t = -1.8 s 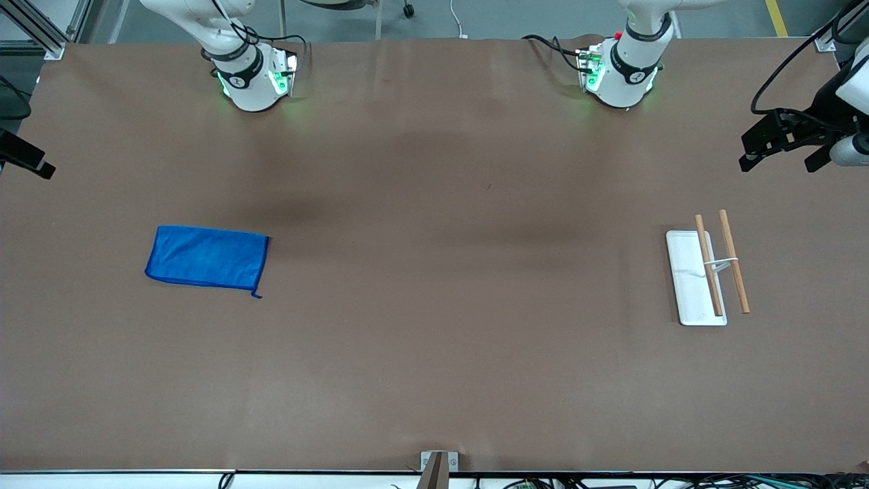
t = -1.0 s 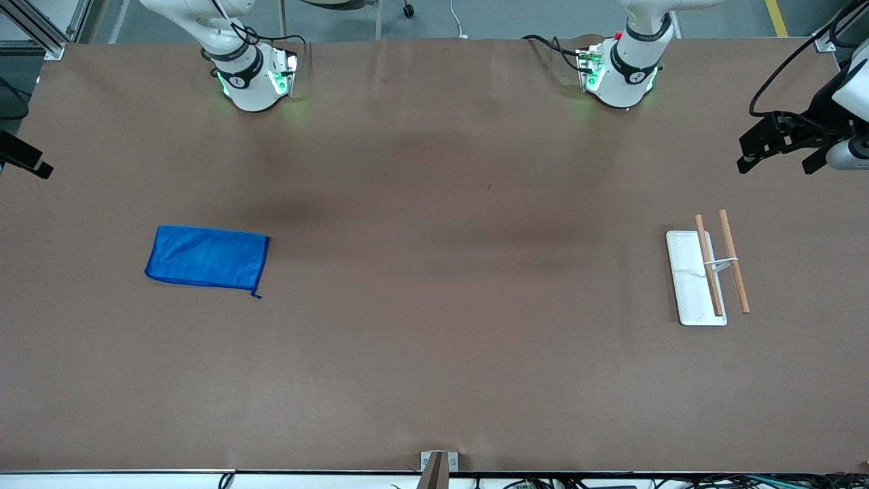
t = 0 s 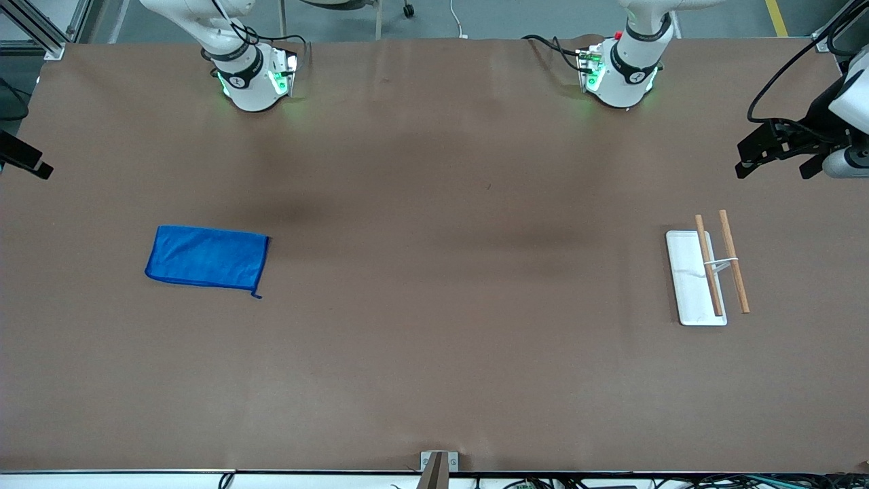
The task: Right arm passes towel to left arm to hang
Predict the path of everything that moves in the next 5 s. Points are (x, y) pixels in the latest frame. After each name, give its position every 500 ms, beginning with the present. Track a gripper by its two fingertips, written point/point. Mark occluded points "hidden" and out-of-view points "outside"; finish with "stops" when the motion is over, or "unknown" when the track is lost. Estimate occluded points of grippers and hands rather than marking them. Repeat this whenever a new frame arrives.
blue towel: (208, 257) (208, 257) (208, 257) (208, 257) (208, 257) (208, 257) (208, 257) (209, 258) (210, 258) (211, 253) (223, 239)
robot's left gripper: (741, 173)/(799, 174) (742, 175)/(800, 175) (740, 177)/(798, 177) (740, 177)/(798, 177) (740, 181)/(798, 181) (741, 186)/(798, 186) (742, 187)/(799, 186) (732, 193)/(787, 190) (728, 193)/(784, 190) (731, 190)/(787, 186) (724, 174)/(781, 176)
robot's right gripper: outside/(48, 173) outside/(48, 174) outside/(48, 174) outside/(47, 174) (7, 168)/(59, 179) (115, 236)/(155, 243) (159, 249)/(194, 251) (173, 254)/(205, 255) (186, 258)/(196, 258) (184, 250)/(186, 249) (211, 235)/(213, 235)

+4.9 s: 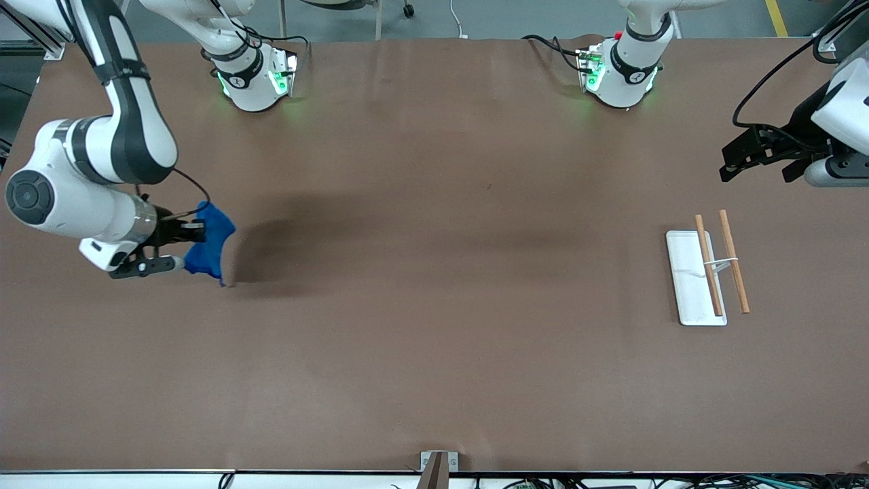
blue towel: (208, 242) (323, 222) (414, 189) (473, 154) (493, 132) (498, 127) (501, 127) (504, 126) (505, 143) (531, 179) (599, 220)
robot's left gripper: (725, 176)/(782, 177) (687, 148)/(736, 160) (612, 135)/(641, 154) (559, 143)/(571, 163) (534, 143)/(532, 161) (515, 145)/(508, 163) (507, 139)/(495, 157) (510, 148)/(506, 154) (518, 156)/(518, 157) (546, 165)/(546, 166) (621, 189)/(621, 189)
robot's right gripper: (200, 237)/(202, 237) (308, 217)/(310, 216) (406, 192)/(407, 191) (470, 144)/(471, 143) (490, 125)/(491, 124) (497, 117)/(498, 116) (499, 117)/(500, 117) (499, 117)/(500, 117) (499, 119)/(499, 118) (455, 168)/(460, 162) (322, 220)/(341, 216)

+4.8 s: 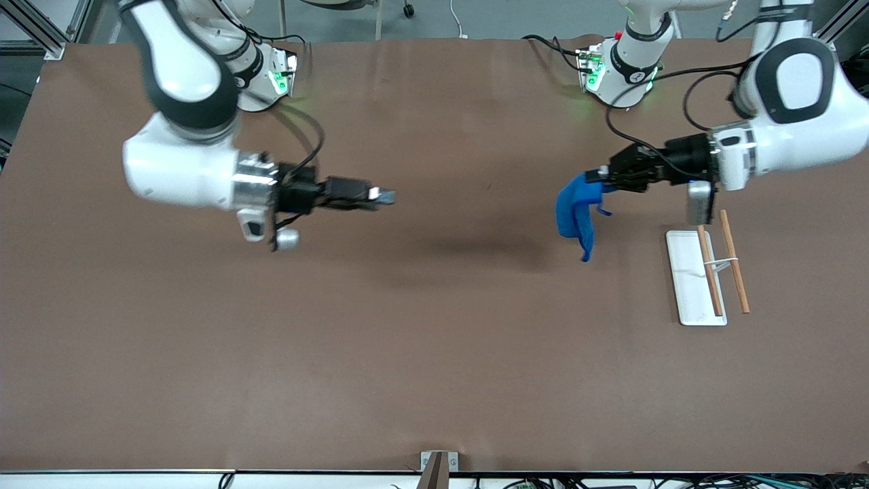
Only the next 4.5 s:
blue towel: (577, 212) (640, 236) (703, 260) (726, 268) (724, 268) (706, 270) stops
robot's left gripper: (587, 179)/(588, 179) (692, 207)/(693, 207) (757, 249)/(757, 249) (810, 254)/(811, 254) (802, 263)/(812, 264) (832, 275)/(867, 275) (811, 250)/(863, 252) (787, 178)/(847, 181) (792, 160)/(857, 165) (792, 166)/(856, 170)
robot's right gripper: (378, 204)/(393, 198) (234, 241)/(261, 242) (110, 239)/(152, 243) (7, 185)/(61, 194) outside/(26, 164) outside/(26, 168) stops

